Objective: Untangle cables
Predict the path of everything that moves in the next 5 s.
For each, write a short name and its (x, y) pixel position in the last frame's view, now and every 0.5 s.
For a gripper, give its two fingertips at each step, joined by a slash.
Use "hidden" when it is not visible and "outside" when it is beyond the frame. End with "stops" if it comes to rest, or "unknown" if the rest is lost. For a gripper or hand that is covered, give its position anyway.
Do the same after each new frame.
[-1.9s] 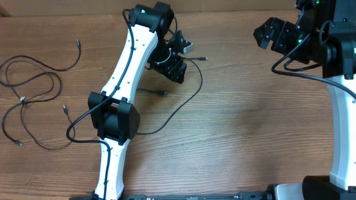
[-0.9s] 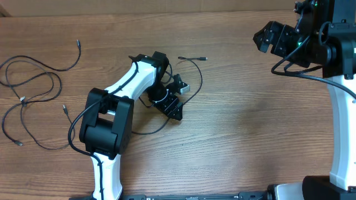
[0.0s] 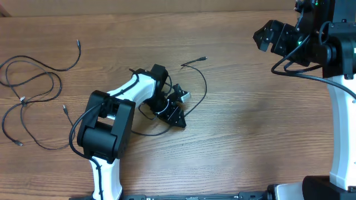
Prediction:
black USB cable: (166, 101) (167, 99) (147, 53) (44, 32) (47, 97) stops
robot's left gripper: (180, 124)/(185, 127) (180, 121)/(180, 121) (147, 23)/(147, 23) outside outside/(14, 31) (44, 38)/(65, 32) (97, 43)/(131, 46) (94, 46)/(131, 47) stops
robot's right gripper: (255, 36)/(282, 47) (255, 38)/(283, 49) (254, 39)/(283, 50) (255, 39)/(283, 50) (254, 42)/(283, 53) (248, 44)/(277, 49) (248, 44)/(277, 48) (258, 56)/(290, 57) (257, 60)/(289, 61) (256, 37)/(290, 33) (257, 77)/(290, 68)

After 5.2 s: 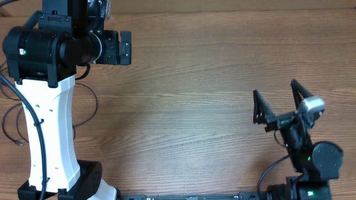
robot's left gripper: (93, 45)/(130, 47) (93, 45)/(130, 47) (93, 45)/(130, 47) (93, 45)/(130, 47) (93, 45)/(130, 47) (91, 54)/(128, 56) (82, 78)/(119, 79) (91, 105)/(124, 107) (99, 115)/(130, 118) stops
robot's right gripper: (256, 90)/(289, 81) (249, 112)/(279, 103) (241, 118)/(268, 109) stops

